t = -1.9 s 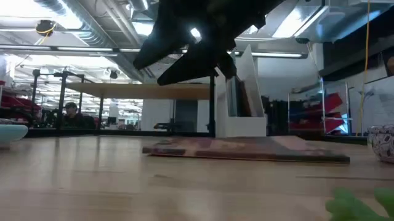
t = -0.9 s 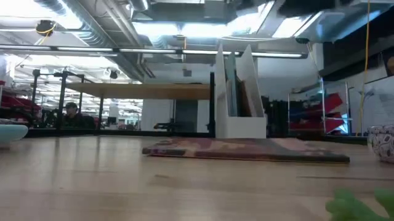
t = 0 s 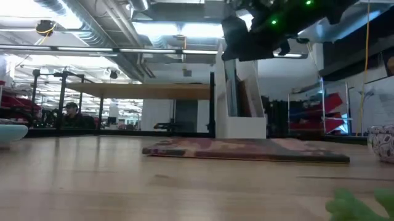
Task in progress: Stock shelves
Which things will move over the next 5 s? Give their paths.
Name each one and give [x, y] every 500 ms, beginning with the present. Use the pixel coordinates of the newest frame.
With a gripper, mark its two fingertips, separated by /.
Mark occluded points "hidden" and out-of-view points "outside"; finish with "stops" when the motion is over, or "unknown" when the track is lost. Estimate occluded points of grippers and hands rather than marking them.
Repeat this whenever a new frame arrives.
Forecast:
pink floral notebook: [241, 149] [241, 149] [241, 149] [241, 149] [241, 149] [241, 149] [225, 150] [193, 151] [178, 153] stops
teal and grey notebook: [233, 92] [232, 87] [232, 82] [225, 34] [239, 23] [267, 69] [252, 105] [218, 111] [194, 137] [190, 144] [191, 145]
large brown-backed patterned notebook: [242, 99] [240, 99] [239, 99] [237, 99] [235, 99] hidden hidden [233, 98] stops
small brown-backed zigzag notebook: [247, 106] [248, 106] [248, 106] [249, 104] [239, 106] hidden hidden [239, 106] stops
left gripper: outside outside outside outside outside outside [98, 21]/[103, 17] [65, 80]/[75, 72] [66, 137]/[78, 129] [67, 149]/[82, 140] [65, 150]/[84, 141]
right gripper: [223, 60]/[239, 61] [223, 52]/[234, 53] [224, 44]/[229, 46] outside outside [275, 21]/[272, 28] [223, 66]/[221, 72] [168, 77]/[168, 83] [119, 76]/[134, 81] [187, 104]/[204, 112] [285, 139]/[299, 152]

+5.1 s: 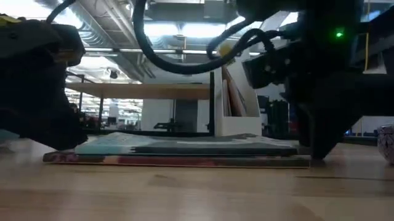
pink floral notebook: [176, 153] [178, 154] [183, 155] [203, 155] [210, 154] stops
teal and grey notebook: [191, 145] [192, 146] [194, 147] [200, 144] [198, 139] [197, 145] stops
left gripper: [65, 150]/[85, 141] [80, 134]/[92, 129] [61, 152]/[70, 146] [79, 149]/[93, 141] [74, 148]/[83, 141] [78, 138]/[88, 134] [92, 132]/[100, 128] stops
right gripper: [304, 146]/[318, 160] [305, 143]/[323, 154] [305, 146]/[325, 157] [297, 133]/[315, 141] [286, 77]/[296, 84] [261, 47]/[267, 52] [228, 51]/[233, 52] [228, 71]/[238, 71] [231, 80]/[238, 82] [233, 63]/[236, 64] [232, 61]/[237, 62]

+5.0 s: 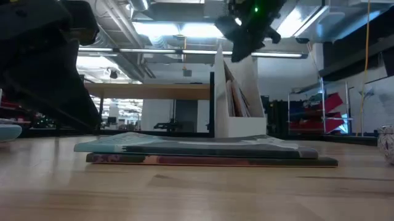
large brown-backed patterned notebook: [238, 93] [238, 93] [247, 93] [237, 33] [228, 53] [217, 76] [206, 105] [209, 124] [211, 134] [204, 138] [195, 138]
light teal bowl: [3, 133] [3, 133] [3, 133] [3, 133] [3, 133] [3, 133] [3, 134] [4, 138] [7, 139] [9, 138] [12, 135]
left gripper: [94, 133]/[102, 125] [94, 132]/[102, 123] [95, 132]/[103, 123] [95, 132]/[103, 123] [97, 89]/[103, 69] [92, 66]/[100, 40] [67, 118]/[85, 107] [67, 151]/[93, 137] [68, 151]/[94, 137] [83, 144]/[106, 125] [95, 121]/[109, 102]
right gripper: [232, 61]/[237, 62] [233, 81]/[244, 83] [239, 87]/[243, 88] [238, 17]/[241, 20] [244, 38]/[244, 42] [245, 63]/[243, 69] [227, 102]/[234, 108] [245, 118]/[258, 126] [293, 134]/[309, 144] [306, 128]/[323, 139] [288, 75]/[300, 81]

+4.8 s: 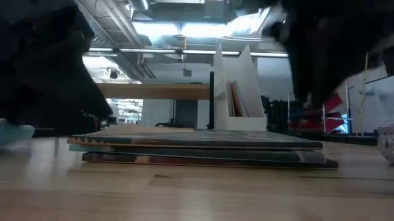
small brown-backed zigzag notebook: [241, 106] [241, 106] [241, 106] [243, 105] [239, 86] [222, 41] [212, 41] [206, 78] [201, 108] [200, 113] [189, 126]
left gripper: [97, 131]/[112, 114] [92, 106]/[103, 83] [94, 100]/[105, 77] [94, 100]/[105, 77] [94, 100]/[105, 77] [88, 78]/[91, 48] [79, 6]/[65, 0] outside outside outside outside
right gripper: [300, 101]/[317, 108] [271, 36]/[275, 40] [234, 79]/[238, 82] [232, 93]/[238, 93] [228, 64]/[233, 66] outside outside outside [265, 69]/[281, 90] [258, 55]/[283, 91] [246, 24]/[271, 62]

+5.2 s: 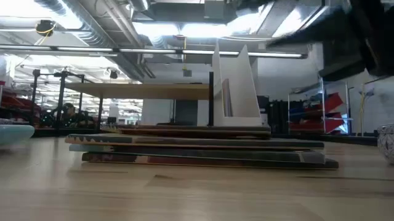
succulent in black pot: hidden hidden hidden hidden hidden [371, 98] [374, 100] [378, 102] [381, 103] stops
left gripper: outside outside outside outside [107, 5]/[110, 0] [131, 16]/[137, 6] outside outside outside outside outside
right gripper: [239, 7]/[266, 45] outside outside outside outside outside outside outside outside [222, 74]/[229, 76] [219, 87]/[231, 86]

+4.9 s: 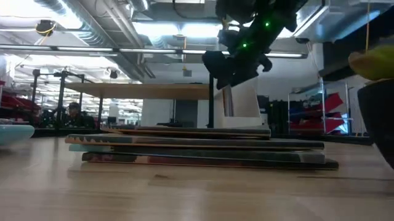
teal and grey notebook: [198, 149] [198, 149] [198, 149] [198, 149] [198, 149] [198, 149] [198, 149] [198, 149] [198, 149] [195, 150] [189, 150]
large brown-backed patterned notebook: [195, 141] [195, 141] [195, 141] [195, 141] [195, 141] [195, 141] [195, 141] [195, 141] [195, 141] [192, 141] [186, 141]
small reddish-brown-backed notebook: [228, 104] [234, 94] [229, 39] [213, 15] [193, 53] [192, 93] [193, 110] [193, 127] [193, 127] [193, 125] [190, 122]
succulent in black pot: [381, 103] [381, 103] [381, 103] [381, 103] [382, 103] [386, 97] [392, 91] stops
left gripper: outside outside outside outside outside outside [104, 20]/[115, 7] [91, 14]/[98, 2] [75, 75]/[83, 66] [84, 170]/[95, 153] [82, 137]/[80, 116]
right gripper: [218, 88]/[232, 87] [225, 80]/[229, 82] outside outside [242, 19]/[238, 26] [235, 54]/[235, 69] [230, 41]/[243, 58] [227, 41]/[242, 56] [223, 105]/[229, 108] [226, 126]/[248, 131] [240, 113]/[268, 121]

